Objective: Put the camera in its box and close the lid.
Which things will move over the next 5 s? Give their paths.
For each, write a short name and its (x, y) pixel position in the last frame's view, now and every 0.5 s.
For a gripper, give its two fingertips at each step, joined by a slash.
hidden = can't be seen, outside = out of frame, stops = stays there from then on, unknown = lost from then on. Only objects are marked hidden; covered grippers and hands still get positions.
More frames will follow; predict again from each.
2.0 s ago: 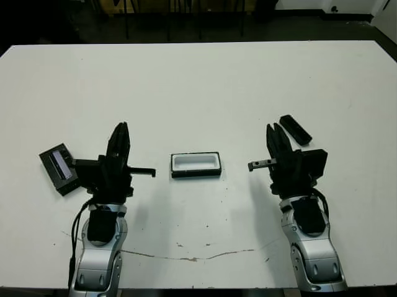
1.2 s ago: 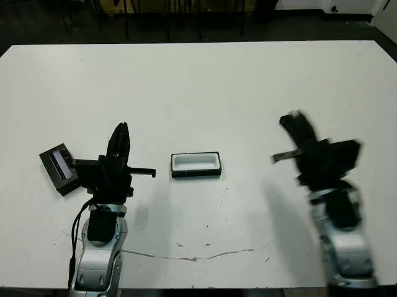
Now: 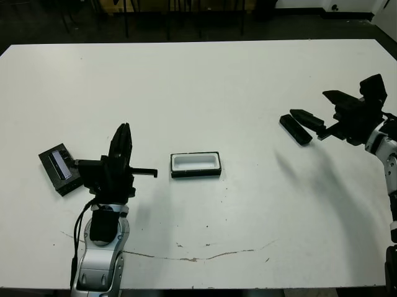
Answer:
black bar-shaped camera: (296, 130) (296, 130) (296, 130) (296, 130) (295, 130) (291, 130) (290, 125) (261, 90) (205, 135) (200, 154) (199, 156)
left gripper: (123, 124)/(128, 123) (122, 125)/(127, 124) (121, 126)/(126, 125) (121, 126)/(126, 125) (121, 126)/(126, 125) (121, 126)/(126, 125) (121, 126)/(126, 125) (120, 126)/(125, 126) (116, 126)/(121, 126) (110, 127)/(115, 126) (110, 127)/(115, 127)
right gripper: (290, 111)/(323, 93) (285, 118)/(320, 105) (280, 129)/(317, 115) (280, 133)/(316, 122) (281, 136)/(312, 127) (283, 137)/(303, 130) (284, 132)/(299, 125) (260, 105)/(272, 89) (213, 144)/(211, 127) (208, 160)/(205, 144) (206, 163)/(203, 147)

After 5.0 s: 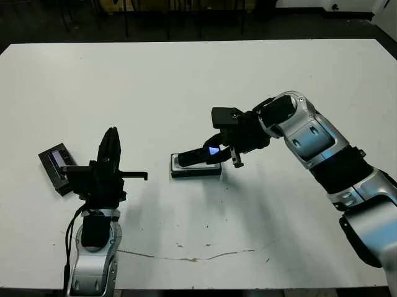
black bar-shaped camera: (199, 156) (195, 161) stops
left gripper: (110, 127)/(115, 127) (112, 129)/(117, 128) (113, 129)/(118, 129) (113, 130)/(118, 129) (112, 129)/(117, 129) (67, 124)/(79, 120) (15, 140)/(45, 128) (10, 160)/(54, 136) (31, 171)/(76, 147) (43, 179)/(88, 157) (46, 180)/(90, 160)
right gripper: (206, 163)/(203, 147) (203, 166)/(199, 151) (205, 153)/(204, 129) (208, 140)/(208, 108) (218, 112)/(237, 77) (232, 106)/(252, 82) (238, 112)/(245, 103) (237, 115)/(241, 110) (236, 119)/(240, 113) (236, 122)/(240, 116) (235, 124)/(238, 118)

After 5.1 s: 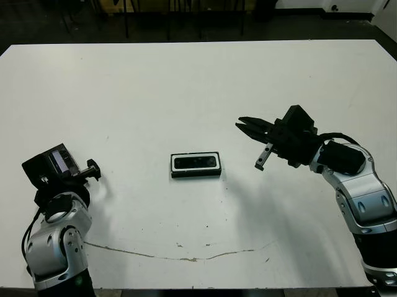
black printed box lid: (63, 170) (62, 170) (61, 170) (64, 171) (97, 143) (131, 115) (148, 121) (161, 134) (166, 137) (169, 140) (177, 151)
left gripper: (46, 180)/(90, 160) (46, 177)/(81, 158) (47, 174)/(72, 157) (50, 176)/(78, 166) (82, 146)/(111, 145) (114, 116)/(145, 125) (133, 118)/(158, 133) (149, 128)/(166, 147) (156, 129)/(168, 150) (159, 133)/(171, 152) (168, 142)/(177, 161)
right gripper: (235, 124)/(238, 118) (235, 124)/(239, 119) (236, 125)/(239, 119) (236, 125)/(239, 119) (236, 125)/(239, 120) (236, 126)/(239, 120) (244, 121)/(247, 116) (255, 115)/(258, 110) stops

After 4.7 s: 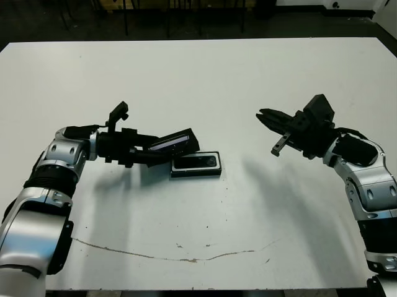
black printed box lid: (172, 147) (181, 153) (184, 156) (186, 157) (189, 159) (196, 160) (200, 161) (202, 162) (202, 162) (200, 163) (199, 163)
left gripper: (163, 140)/(174, 158) (171, 144)/(180, 164) (174, 147)/(183, 167) (177, 148)/(185, 169) (181, 149)/(189, 172) (189, 150)/(194, 176) (193, 150)/(198, 177) (195, 150)/(200, 178) (198, 150)/(201, 179) (201, 150)/(203, 182) (204, 150)/(205, 185)

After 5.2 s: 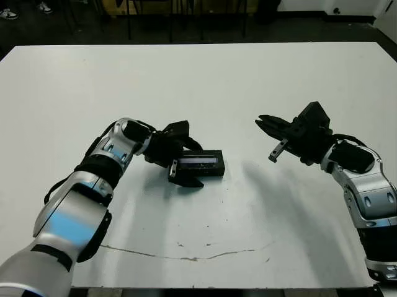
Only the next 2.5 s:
left gripper: (203, 150)/(204, 186) (155, 150)/(160, 186) (114, 138)/(135, 174) (156, 93)/(184, 100) (194, 131)/(203, 171) (191, 141)/(198, 180)
right gripper: (255, 121)/(259, 116) (255, 120)/(259, 115) (254, 121)/(258, 116) (258, 116)/(262, 111) (276, 115)/(282, 112) (274, 116)/(279, 112)

